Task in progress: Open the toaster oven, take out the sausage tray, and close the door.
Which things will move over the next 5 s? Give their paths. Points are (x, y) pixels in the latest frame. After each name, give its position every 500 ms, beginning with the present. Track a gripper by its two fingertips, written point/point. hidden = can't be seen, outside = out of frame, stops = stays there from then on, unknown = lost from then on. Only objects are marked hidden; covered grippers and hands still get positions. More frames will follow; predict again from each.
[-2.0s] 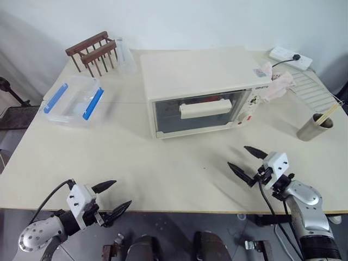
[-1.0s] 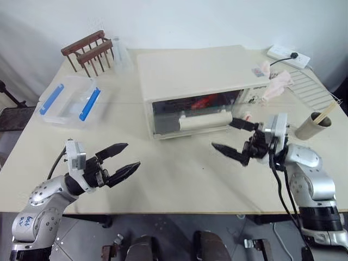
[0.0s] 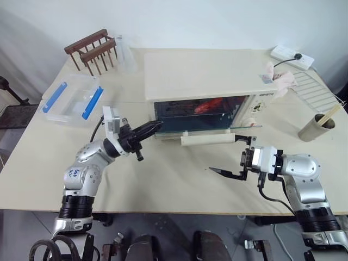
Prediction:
glass oven door with white handle: (203, 132) (202, 150) (200, 154) (199, 157) (197, 158) (198, 157) (194, 158) (195, 157) (198, 157) stops
ridged metal tray: (192, 104) (193, 104) (192, 104) (192, 104) (190, 104) (191, 102) (190, 111) (192, 124) (196, 137) (199, 142) (198, 142)
red sausage: (209, 105) (209, 105) (208, 105) (208, 104) (206, 104) (207, 103) (206, 114) (211, 130) (215, 145) (219, 151) (218, 150)
red sausage: hidden hidden hidden hidden hidden hidden (177, 102) (179, 115) (183, 127) (184, 131) (182, 130)
red sausage: hidden hidden hidden hidden hidden hidden hidden (179, 110) (182, 121) (184, 125) (181, 124)
left gripper: (163, 121)/(163, 124) (172, 147)/(173, 150) (163, 150)/(168, 161) (154, 147)/(164, 169) (153, 147)/(164, 169) (157, 136)/(168, 158) (160, 123)/(172, 143) (145, 123)/(154, 140) (150, 135)/(158, 146) (154, 143)/(161, 149) (157, 147)/(163, 151)
right gripper: (223, 136)/(208, 167) (287, 149)/(270, 173) (237, 121)/(224, 146) (207, 102)/(200, 119) (202, 106)/(200, 112) (201, 109)/(201, 111) (201, 119)/(200, 121) (206, 136)/(207, 139) (208, 151)/(209, 154) (211, 157)/(212, 160) (211, 157)/(212, 160)

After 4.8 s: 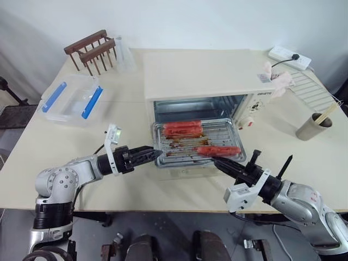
ridged metal tray: (198, 142) (196, 142) (194, 142) (197, 147) (192, 150) (177, 158) (175, 159) (173, 159) (162, 162) (140, 167) (115, 171)
red sausage: (219, 151) (217, 149) (215, 152) (216, 158) (212, 163) (195, 169) (193, 169) (192, 169) (182, 169) (162, 170) (139, 167)
red sausage: (183, 131) (180, 129) (179, 130) (180, 145) (176, 150) (160, 159) (158, 159) (157, 160) (147, 163) (126, 169) (104, 174)
red sausage: (182, 125) (179, 123) (179, 122) (181, 136) (177, 144) (162, 152) (160, 152) (158, 153) (148, 156) (126, 161) (103, 167)
left gripper: (154, 147)/(163, 152) (162, 147)/(165, 150) (165, 146)/(166, 148) (168, 150)/(169, 152) (165, 154)/(165, 156) (151, 162)/(151, 164) (149, 163)/(150, 165) (148, 163)/(148, 166) (139, 167)/(139, 169) (118, 176)/(119, 178) (98, 184)/(99, 186)
right gripper: (212, 157)/(213, 160) (210, 156)/(211, 159) (207, 159)/(209, 164) (209, 152)/(207, 171) (231, 130)/(220, 165) (255, 137)/(244, 154) (246, 134)/(232, 153) (236, 130)/(220, 152) (234, 125)/(220, 148) (244, 138)/(236, 152) (246, 150)/(242, 156)

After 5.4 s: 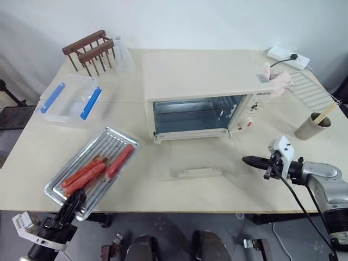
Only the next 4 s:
glass oven door with white handle: (198, 157) (200, 140) (201, 117) (203, 116) (209, 117) (219, 119) (222, 119) (214, 118) (209, 117)
white toaster oven: (206, 92) (206, 92) (206, 92) (210, 93) (217, 94) (228, 96) (231, 96) (222, 94) (217, 94)
ridged metal tray: (92, 173) (93, 171) (109, 176) (148, 182) (188, 174) (209, 173) (219, 173) (212, 174) (209, 175)
red sausage: (120, 161) (119, 160) (134, 169) (169, 187) (205, 190) (225, 190) (235, 188) (230, 184) (227, 184)
red sausage: (85, 178) (84, 173) (99, 176) (134, 179) (174, 169) (196, 168) (207, 168) (201, 170) (197, 171)
red sausage: (83, 172) (79, 167) (94, 168) (134, 169) (176, 162) (199, 161) (210, 160) (204, 159) (201, 160)
left gripper: (82, 190)/(84, 192) (82, 188)/(84, 189) (93, 190)/(95, 192) (124, 190)/(125, 192) (162, 174)/(163, 176) (185, 170)/(185, 172) (198, 168)/(198, 171) (174, 165)/(176, 173) (140, 158)/(146, 173)
right gripper: (243, 158)/(242, 160) (238, 145)/(237, 148) (244, 124)/(242, 130) (254, 141)/(247, 159) (270, 171)/(262, 199) (275, 176)/(265, 204) (278, 177)/(266, 206) (275, 170)/(263, 199) (271, 165)/(260, 193)

